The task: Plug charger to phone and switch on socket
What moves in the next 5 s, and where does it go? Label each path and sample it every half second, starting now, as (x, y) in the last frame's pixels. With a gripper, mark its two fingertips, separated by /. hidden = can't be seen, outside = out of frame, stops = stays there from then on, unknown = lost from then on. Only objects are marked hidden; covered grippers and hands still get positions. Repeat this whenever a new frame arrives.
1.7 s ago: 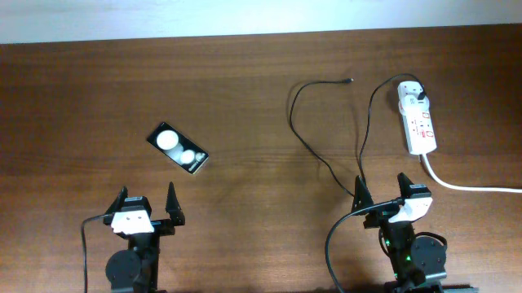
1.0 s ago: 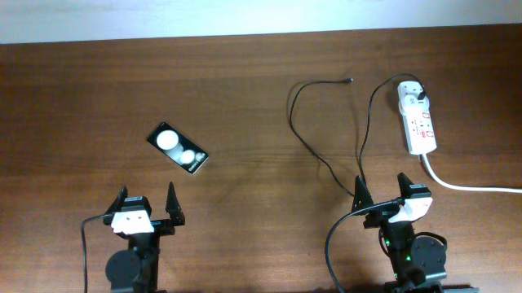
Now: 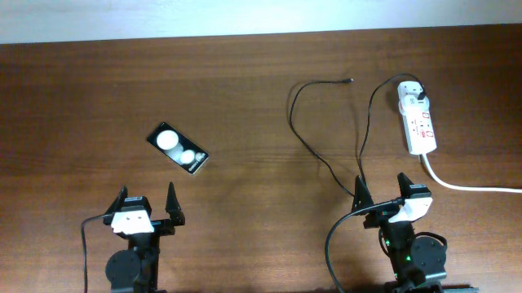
robot's left gripper: (127, 189)/(170, 184) (113, 176)/(163, 175) (99, 133)/(152, 130) (109, 118)/(150, 105) (126, 118)/(161, 93) (154, 151)/(177, 122) (164, 157)/(190, 133) (163, 160)/(189, 137) (165, 160)/(187, 140) (166, 158)/(194, 139) (166, 163)/(193, 143)

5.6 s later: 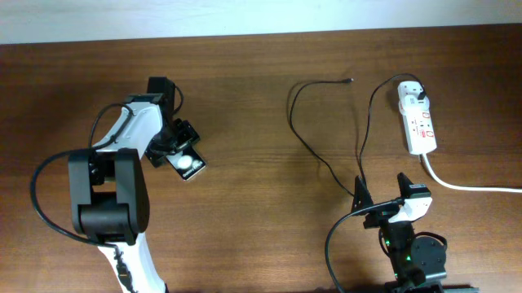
black smartphone: (179, 152) (169, 133) (162, 112) (119, 177) (150, 188) (205, 164) (220, 154) (220, 150) (220, 148) (216, 148) (214, 148)
robot's left gripper: (165, 163)/(192, 146) (166, 163)/(189, 149) (150, 115)/(177, 99) (83, 146)/(124, 130) (145, 191)/(172, 172) (205, 175)/(217, 150) (221, 165)/(221, 137) (219, 166)/(221, 138) (217, 158)/(220, 132) (212, 160)/(217, 134) (209, 160)/(215, 134)
robot's right gripper: (359, 178)/(398, 175) (358, 178)/(398, 175) (358, 178)/(398, 175) (358, 178)/(398, 175) (358, 178)/(398, 175) (358, 178)/(398, 175) (358, 178)/(398, 175) (316, 221)/(324, 210) (314, 212)/(331, 210) (311, 177)/(337, 171) (208, 171)/(234, 161)

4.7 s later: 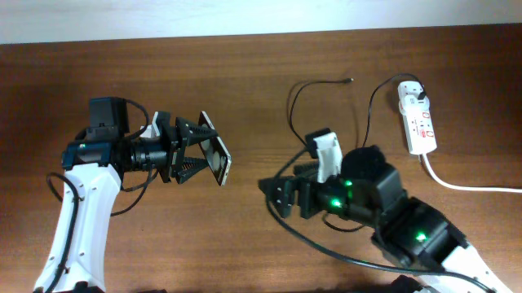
black smartphone: (214, 148) (214, 148) (212, 147) (258, 140) (246, 157) (225, 167) (205, 174) (193, 175) (180, 176) (179, 177) (219, 180)
robot's left gripper: (210, 160)/(216, 134) (209, 160)/(215, 134) (208, 161)/(215, 134) (160, 188)/(181, 170) (181, 220)/(191, 194) (198, 228)/(188, 190) (191, 205)/(181, 180) (183, 198)/(177, 183) (179, 191)/(178, 190) (170, 153)/(170, 152) (241, 172)/(241, 172)
robot's right gripper: (263, 183)/(296, 170) (198, 161)/(221, 154) (214, 159)/(219, 158) (269, 147)/(269, 147) (257, 166)/(258, 166) (235, 159)/(235, 159) (215, 183)/(215, 183) (199, 201)/(200, 201) (190, 202)/(191, 204) (236, 187)/(248, 197) (296, 182)/(334, 197)

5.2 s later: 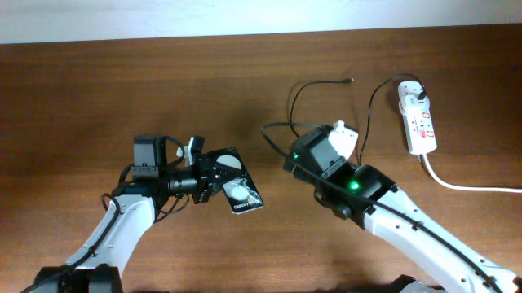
black smartphone: (236, 181) (234, 181) (233, 181) (232, 181) (232, 181) (233, 179) (234, 164) (235, 152) stops
black charger cable: (351, 130) (351, 131) (351, 131) (358, 144) (359, 151) (360, 156) (355, 174) (351, 189) stops
robot's left gripper: (240, 174)/(240, 174) (235, 172)/(236, 172) (235, 175)/(236, 175) (235, 175)/(235, 175) (235, 175)/(235, 175) (235, 175)/(235, 175) (239, 161)/(240, 161) (242, 145)/(242, 145) stops
robot's right gripper: (297, 150)/(334, 167) (312, 74)/(335, 93) (321, 80)/(323, 85) (298, 153)/(309, 155) (301, 138)/(317, 140) (318, 141)/(318, 141) (322, 152)/(322, 152) (264, 224)/(264, 224) (255, 215)/(255, 215) stops

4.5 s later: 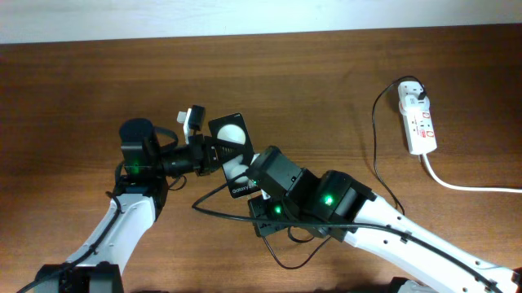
black smartphone: (236, 155) (235, 154) (232, 153) (231, 152) (234, 157) (237, 160) (244, 151) (251, 128) (253, 126) (253, 140) (252, 142)
black charger cable: (350, 189) (349, 188) (349, 187) (350, 186) (345, 187) (342, 188) (346, 185) (348, 175) (347, 175) (347, 181) (347, 181)
robot's left gripper: (243, 149)/(243, 149) (243, 148)/(243, 148) (241, 147)/(241, 147) (241, 146)/(241, 146) (239, 143)/(239, 143) (245, 161)/(245, 161) (243, 138)/(243, 138) (255, 107)/(255, 107) (259, 128)/(260, 127) (259, 136)/(261, 135) (253, 138)/(266, 132)
robot's right gripper: (256, 217)/(256, 217) (255, 214)/(255, 214) (254, 211)/(255, 211) (257, 207)/(258, 207) (253, 201)/(253, 201) (248, 171)/(261, 168) (308, 199)/(355, 182) (279, 196)/(324, 180) (278, 207)/(319, 188) stops

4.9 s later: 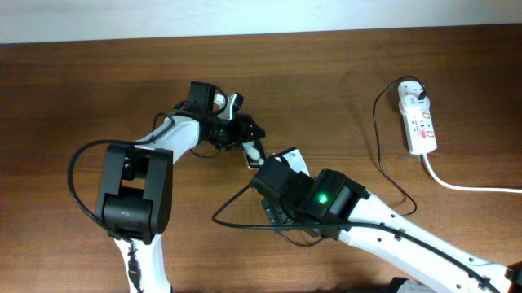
black smartphone: (252, 142) (253, 142) (253, 140) (254, 137) (255, 136) (257, 135) (261, 134) (264, 133) stops
robot's left gripper: (254, 138)/(265, 133) (249, 140)/(267, 132) (247, 134)/(270, 125) (245, 129)/(270, 125) (244, 128)/(269, 128) (242, 123)/(267, 124) (248, 121)/(276, 127) (203, 123)/(235, 123) (136, 158)/(183, 156) (124, 188)/(174, 187) (114, 211)/(168, 211)
robot's right gripper: (279, 208)/(320, 189) (279, 208)/(320, 189) (278, 207)/(319, 189) (278, 207)/(318, 188) (278, 207)/(319, 188) (276, 206)/(317, 187) (276, 206)/(317, 187) (275, 206)/(316, 187) (287, 204)/(298, 199) (293, 208)/(294, 208) (387, 195)/(388, 195)

